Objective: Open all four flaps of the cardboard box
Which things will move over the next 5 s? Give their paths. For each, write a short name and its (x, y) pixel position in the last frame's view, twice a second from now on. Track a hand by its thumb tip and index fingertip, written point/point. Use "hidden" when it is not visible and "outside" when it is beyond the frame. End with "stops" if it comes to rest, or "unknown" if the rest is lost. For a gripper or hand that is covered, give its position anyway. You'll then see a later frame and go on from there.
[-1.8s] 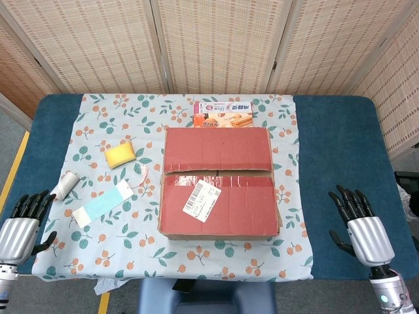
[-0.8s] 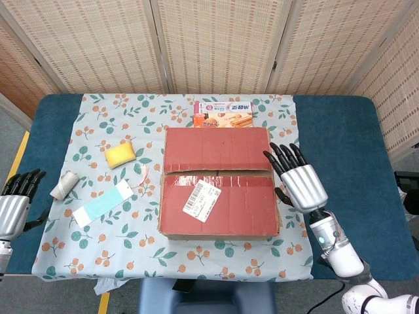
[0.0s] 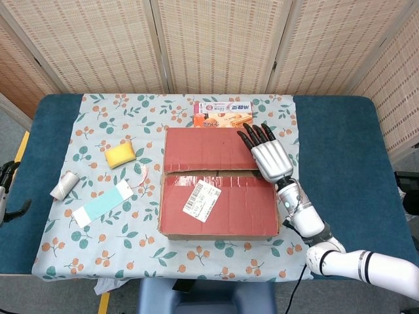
red and brown cardboard box: (219, 184) (219, 184) (219, 176) (218, 168) (219, 178) stops
left robot hand: (30, 200)/(20, 163) (27, 201)/(18, 164) (27, 201)/(15, 163) (22, 199)/(10, 163) stops
right robot hand: (254, 173)/(238, 132) (252, 152)/(238, 109) (254, 117)/(248, 77) (255, 101)/(250, 59) (261, 118)/(257, 76) (262, 152)/(256, 116) (266, 172)/(257, 143) (264, 174)/(254, 147) (257, 181)/(246, 154) (256, 187)/(244, 159) (258, 201)/(242, 169)

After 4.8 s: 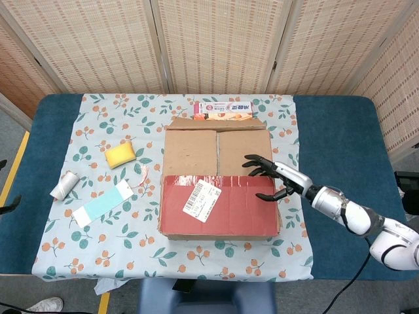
red and brown cardboard box: (219, 181) (219, 182) (219, 183) (217, 209) (217, 201) stops
left robot hand: (21, 195)/(7, 160) (22, 200)/(9, 164) (24, 201)/(12, 165) (26, 200)/(14, 164) (26, 199)/(14, 163) (22, 199)/(9, 164) (21, 199)/(8, 164) (20, 198)/(6, 163) (16, 196)/(4, 162) (10, 190)/(7, 161) (12, 190)/(8, 161)
right robot hand: (256, 194)/(242, 166) (261, 210)/(243, 175) (270, 245)/(247, 201) (282, 273)/(266, 236) (260, 244)/(249, 226) (226, 218)/(224, 206) (208, 208)/(208, 182) (199, 207)/(198, 179) (198, 212)/(199, 184) (205, 211)/(213, 189) (210, 211)/(216, 187)

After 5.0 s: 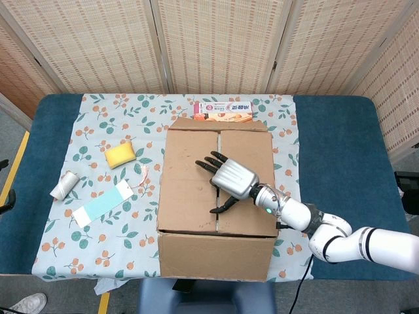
red and brown cardboard box: (217, 200) (219, 200) (222, 198) (230, 196) (222, 200) stops
left robot hand: (12, 190)/(8, 161) (26, 197)/(9, 163) (31, 202)/(15, 166) (34, 200)/(16, 164) (46, 192)/(35, 153) (86, 174)/(100, 153) (124, 174)/(142, 172) (174, 180)/(187, 185) (205, 189)/(215, 193) (214, 188)/(225, 191) (216, 186)/(225, 188)
right robot hand: (210, 211)/(216, 187) (223, 207)/(230, 179) (251, 204)/(261, 176) (292, 206)/(306, 181) (316, 214)/(326, 189) (332, 216)/(342, 177) (344, 218)/(365, 168) (381, 215)/(405, 164) outside outside outside

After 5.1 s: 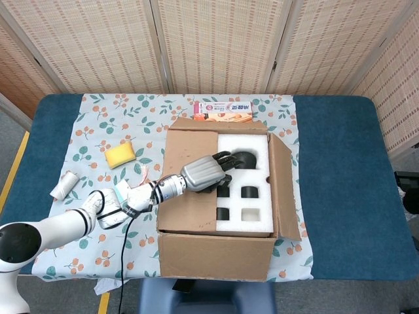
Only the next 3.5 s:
red and brown cardboard box: (225, 200) (224, 200) (222, 199) (222, 199) (222, 198) (219, 198) (207, 194) (214, 197)
left robot hand: (217, 185)/(225, 187) (209, 184)/(217, 184) (203, 178)/(212, 175) (196, 169)/(208, 161) (186, 156)/(198, 146) (161, 141)/(172, 128) (120, 137)/(130, 123) (75, 140)/(86, 116)
right robot hand: outside outside outside (400, 203)/(418, 157) (394, 200)/(417, 156) (389, 198)/(413, 155) (385, 198)/(409, 156) (380, 195)/(403, 154)

